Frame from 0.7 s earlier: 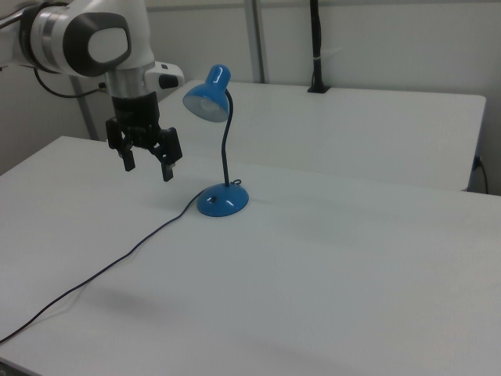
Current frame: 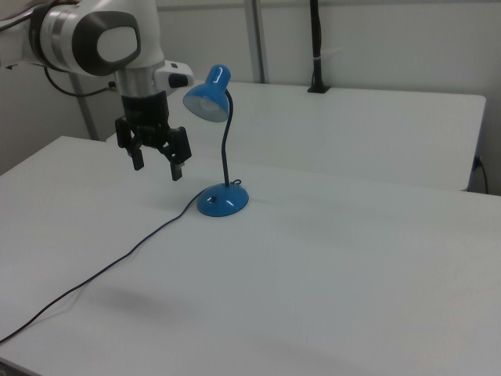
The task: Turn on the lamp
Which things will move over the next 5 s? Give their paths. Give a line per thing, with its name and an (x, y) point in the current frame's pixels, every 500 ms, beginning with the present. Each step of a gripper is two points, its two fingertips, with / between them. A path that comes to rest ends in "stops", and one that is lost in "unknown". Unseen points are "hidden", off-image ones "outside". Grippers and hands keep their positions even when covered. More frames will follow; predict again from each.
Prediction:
gripper: (177, 178)/(142, 169) (177, 180)/(142, 171) (176, 182)/(141, 174) (163, 182)/(155, 181) (182, 172)/(178, 171) (196, 175)/(196, 175) (208, 171)/(208, 171) (207, 186)/(207, 186) (211, 192)/(211, 192) (211, 190)/(211, 190) (212, 194)/(212, 194)

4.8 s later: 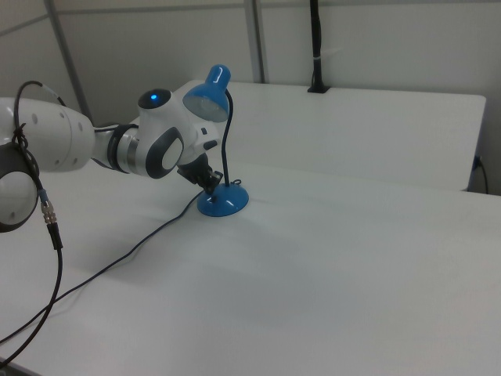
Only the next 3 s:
gripper: (212, 192)/(212, 192) (212, 195)/(212, 195) (213, 194)/(213, 194) (215, 189)/(215, 189) (201, 176)/(201, 176) (173, 177)/(159, 171) (172, 181)/(142, 168)

